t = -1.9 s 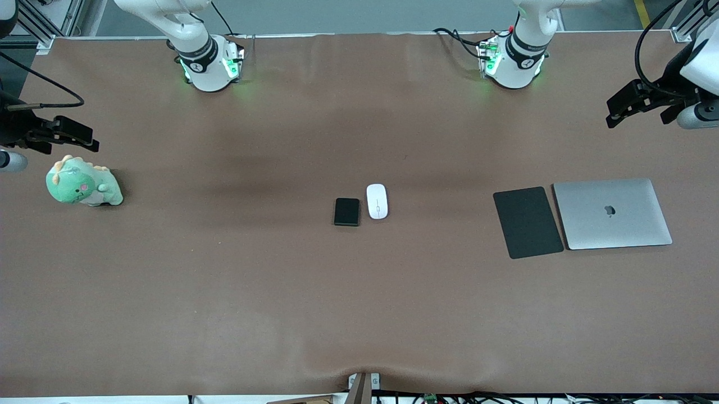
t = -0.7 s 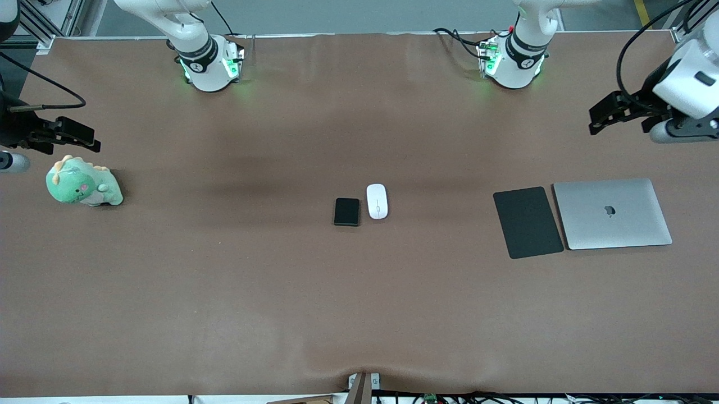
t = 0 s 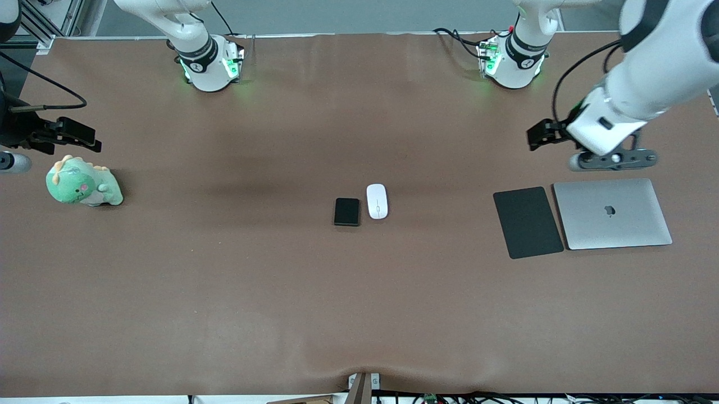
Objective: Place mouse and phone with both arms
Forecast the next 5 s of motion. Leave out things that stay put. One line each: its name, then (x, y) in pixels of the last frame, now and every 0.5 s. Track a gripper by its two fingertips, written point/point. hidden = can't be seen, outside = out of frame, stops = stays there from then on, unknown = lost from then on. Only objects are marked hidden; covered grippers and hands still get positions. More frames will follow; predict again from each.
white computer mouse: (377, 201) (377, 201) (377, 201) (377, 201) (377, 201) (377, 201) (377, 201) (377, 201) (377, 201) (377, 201) (393, 217)
robot's left gripper: (534, 147)/(577, 145) (480, 160)/(519, 159) (414, 170)/(449, 169) (381, 183)/(412, 181) (374, 196)/(403, 193) (369, 194)/(396, 190) (366, 196)/(392, 193) (365, 199)/(391, 196) (366, 199)/(389, 196) (366, 199)/(384, 197) (371, 209)/(389, 207)
robot's right gripper: (56, 150)/(99, 148) (57, 151)/(100, 149) (58, 154)/(101, 151) (57, 156)/(100, 152) (56, 158)/(100, 153) (120, 183)/(159, 176) (205, 211)/(241, 206) (246, 217)/(280, 216) (259, 222)/(291, 224) (253, 230)/(283, 234) (259, 229)/(288, 232)

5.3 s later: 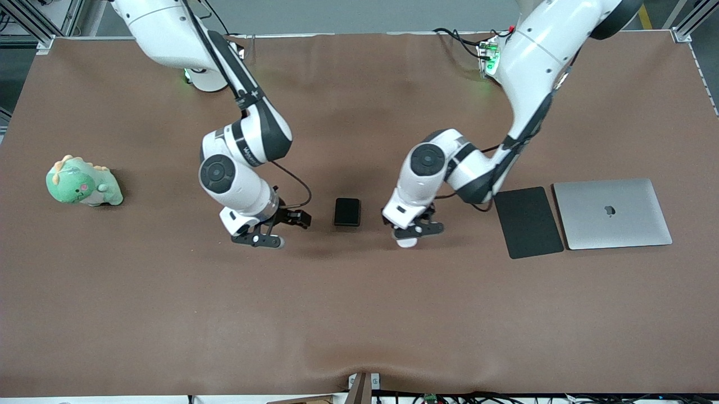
white computer mouse: (404, 229) (479, 237) (512, 227) (531, 221) stops
small black phone: (347, 212) (347, 212) (347, 212) (347, 212) (347, 212) (347, 212) (344, 216) (307, 221) (242, 224) (180, 227) (144, 227)
robot's left gripper: (394, 226)/(413, 223) (466, 233)/(486, 230) (513, 219)/(533, 219) (523, 214)/(542, 214) (525, 216)/(544, 216) (523, 217)/(542, 217) (523, 217)/(541, 217) (520, 218)/(548, 218) (534, 223)/(567, 223) (566, 198)/(608, 195) (601, 176)/(648, 173)
robot's right gripper: (276, 222)/(306, 225) (304, 217)/(334, 217) (328, 213)/(357, 213) (330, 214)/(358, 217) (330, 216)/(359, 218) (332, 217)/(360, 219) (336, 219)/(359, 221) (299, 229)/(323, 234) (220, 232)/(247, 237) (165, 234)/(191, 235) (131, 233)/(157, 234)

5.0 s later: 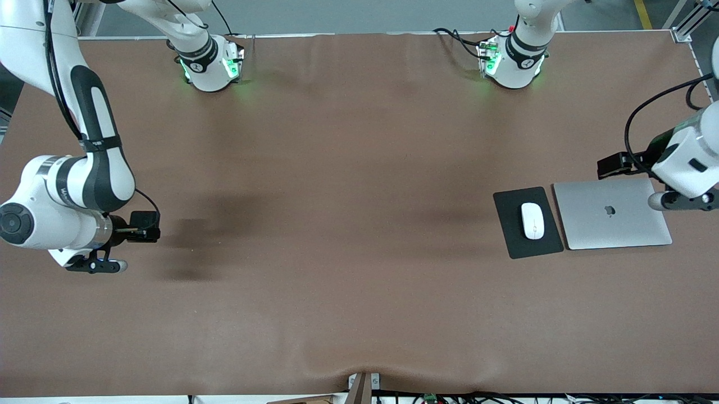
small black phone: (144, 227) (140, 221) (131, 216) (133, 211) (138, 208) stops
robot's left gripper: (601, 175)/(648, 173) (615, 154)/(668, 151) (621, 146)/(676, 142) (622, 128)/(676, 124) (614, 112)/(667, 109) (611, 112)/(661, 111) (606, 113)/(657, 112) (611, 119)/(660, 116) (621, 120)/(671, 116) stops
robot's right gripper: (131, 233)/(157, 234) (128, 227)/(152, 228) (120, 223)/(143, 224) (121, 216)/(144, 217) (126, 212)/(148, 214) (126, 215)/(152, 216) (116, 222)/(148, 219) (75, 203)/(114, 197) (68, 151)/(112, 147) (43, 132)/(88, 132) (35, 123)/(81, 124)

